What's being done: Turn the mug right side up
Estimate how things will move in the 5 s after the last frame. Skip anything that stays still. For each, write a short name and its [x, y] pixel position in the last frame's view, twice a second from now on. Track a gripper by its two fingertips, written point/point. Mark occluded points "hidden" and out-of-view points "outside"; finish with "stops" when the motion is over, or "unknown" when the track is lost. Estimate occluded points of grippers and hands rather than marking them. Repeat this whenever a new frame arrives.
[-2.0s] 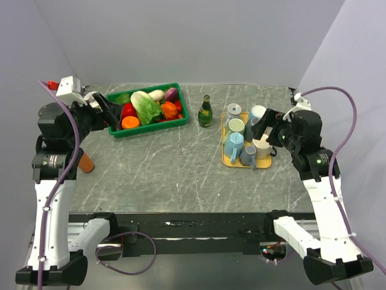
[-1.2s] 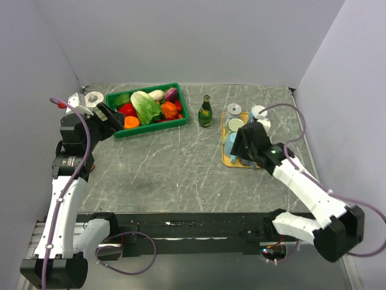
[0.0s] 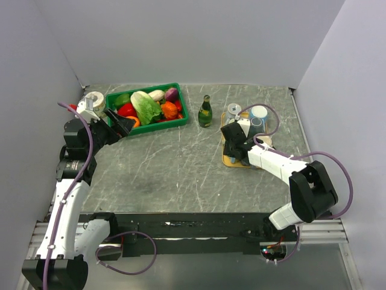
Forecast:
light blue faceted mug: [233, 146] [233, 146] [233, 144] [231, 131] [211, 118] [199, 117] [199, 115] [201, 114] [198, 117] [178, 120] hidden
robot's left gripper: [119, 128]/[134, 120] [120, 130]/[135, 122] [118, 130]/[133, 122] [139, 137]/[147, 132] [179, 144]/[181, 146] [197, 135]/[197, 138] [198, 133]/[198, 133] [200, 133]/[200, 133] [195, 132]/[196, 132] [161, 138]/[164, 138] [124, 143]/[127, 141]
robot's right gripper: [229, 150]/[237, 152] [234, 153]/[235, 153] [233, 153]/[236, 154] [231, 141]/[234, 142] [210, 127]/[212, 128] [199, 129]/[200, 130] [199, 128]/[199, 128] [200, 129]/[201, 129] [199, 135]/[205, 136] [205, 142]/[218, 146] [211, 142]/[224, 148]

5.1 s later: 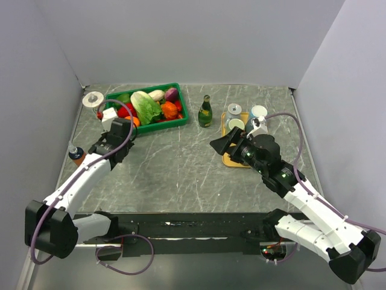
grey printed mug: [248, 156] [248, 156] [248, 156] [248, 156] [248, 156] [248, 156] [248, 156] [247, 156] [246, 155] [245, 152] [232, 141]
robot's left gripper: [120, 143]/[123, 141] [114, 151]/[117, 149] [112, 154]/[115, 153] [105, 160]/[120, 149] [106, 154]/[126, 144] [128, 139]/[146, 138] [147, 144]/[160, 147] [147, 143]/[160, 146] [146, 144]/[160, 147] [147, 144]/[160, 147] [158, 144]/[168, 142]
robot's right gripper: [211, 142]/[225, 148] [217, 142]/[230, 148] [218, 142]/[230, 150] [221, 142]/[234, 150] [233, 146]/[250, 155] [240, 153]/[259, 160] [240, 156]/[258, 161] [243, 159]/[252, 161] [246, 160]/[249, 160] [246, 158]/[249, 159] [234, 146]/[237, 147]

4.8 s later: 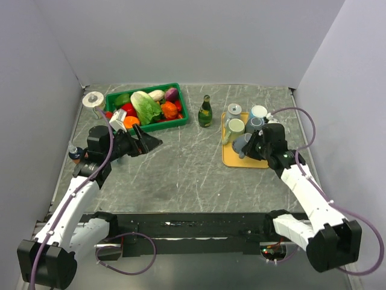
grey printed mug: [242, 144] [216, 137] [201, 134] [196, 131] [196, 130] [195, 129] [189, 128] [165, 132] hidden hidden hidden
robot's left gripper: [150, 144]/[162, 141] [178, 150]/[185, 149] [194, 150]/[197, 151] [198, 145]/[198, 144] [198, 142]/[197, 142] [196, 142]/[196, 141] [190, 141]/[191, 141] [164, 142]/[167, 142] [148, 148]/[151, 148] [138, 153]/[141, 152] [136, 156]/[138, 156]
robot's right gripper: [243, 149]/[246, 150] [218, 143]/[220, 144] [202, 143]/[203, 143] [201, 141]/[201, 141] [200, 140]/[200, 140] [198, 140]/[198, 140] [193, 147]/[199, 146] [199, 148]/[211, 152] [205, 150]/[219, 155] stops

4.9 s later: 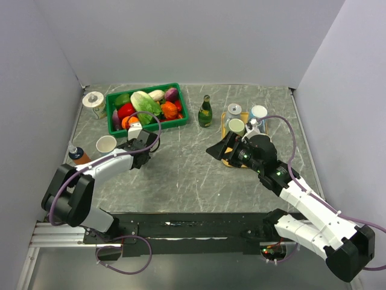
light green mug: [235, 130] [235, 130] [235, 130] [235, 130] [235, 130] [235, 130] [235, 130] [235, 130] [234, 135] [228, 135] [214, 127]
robot's left gripper: [136, 157]/[139, 156] [133, 152]/[135, 152] [125, 156]/[144, 150] [125, 145]/[145, 137] [130, 140]/[150, 137] [131, 139]/[152, 137] [132, 140]/[153, 138] [133, 140]/[153, 138] [134, 140]/[154, 138] [149, 142]/[166, 142] [184, 152]/[191, 158]
robot's right gripper: [207, 149]/[221, 155] [208, 149]/[221, 155] [209, 151]/[223, 157] [221, 146]/[238, 153] [226, 135]/[243, 142] [225, 134]/[236, 139] [226, 135]/[234, 139] [229, 137]/[230, 138] [227, 140]/[230, 140] [228, 147]/[230, 148] [212, 137]/[214, 137]

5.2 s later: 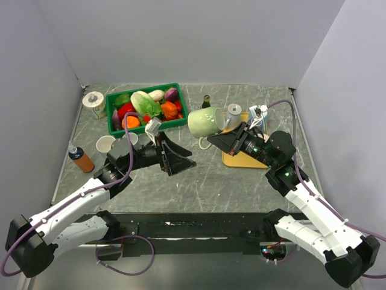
light green mug: [206, 123] [195, 127] [190, 126] [192, 124] [192, 125] [181, 128] [168, 129] hidden [153, 140] stops
robot's left gripper: [191, 153]/[196, 162] [198, 146]/[198, 153] [196, 143]/[196, 147] [195, 145]/[195, 145] [195, 145]/[195, 145] [183, 146]/[185, 146] [165, 146]/[168, 145] [152, 154]/[154, 154] [150, 157]/[152, 157] [147, 153]/[159, 152] [143, 143]/[164, 141]
robot's right gripper: [208, 137]/[209, 137] [199, 143]/[200, 142] [194, 144]/[195, 142] [195, 141]/[195, 140] [194, 143]/[196, 140] [196, 142]/[207, 140] [207, 143]/[223, 147] [210, 144]/[227, 149] [216, 142]/[232, 148] [219, 142]/[235, 149] [228, 144]/[247, 150]

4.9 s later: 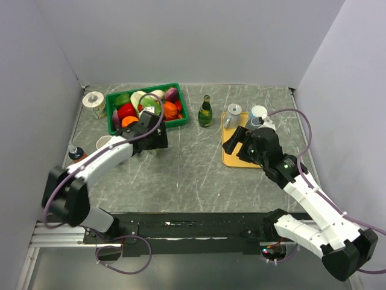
cream mug with black handle: hidden [261, 147] [261, 147] [260, 147] [256, 148] [255, 148] [254, 147] [252, 147] [247, 142] [229, 130] [192, 132]
robot's left gripper: [144, 145]/[164, 144] [141, 142]/[161, 142] [141, 143]/[162, 142] [142, 143]/[162, 142] [142, 143]/[162, 143] [143, 143]/[163, 143] [143, 143]/[163, 143] [143, 143]/[163, 143] [144, 144]/[164, 144] [154, 145]/[172, 147] [183, 150]/[193, 157]
robot's right gripper: [224, 144]/[242, 151] [256, 141]/[278, 143] [261, 148]/[281, 142] [260, 154]/[278, 147] [252, 153]/[268, 146] [256, 153]/[267, 150] [256, 155]/[264, 152] [259, 156]/[260, 156] [253, 148]/[255, 147] [237, 140]/[238, 139] [195, 148]/[197, 147]

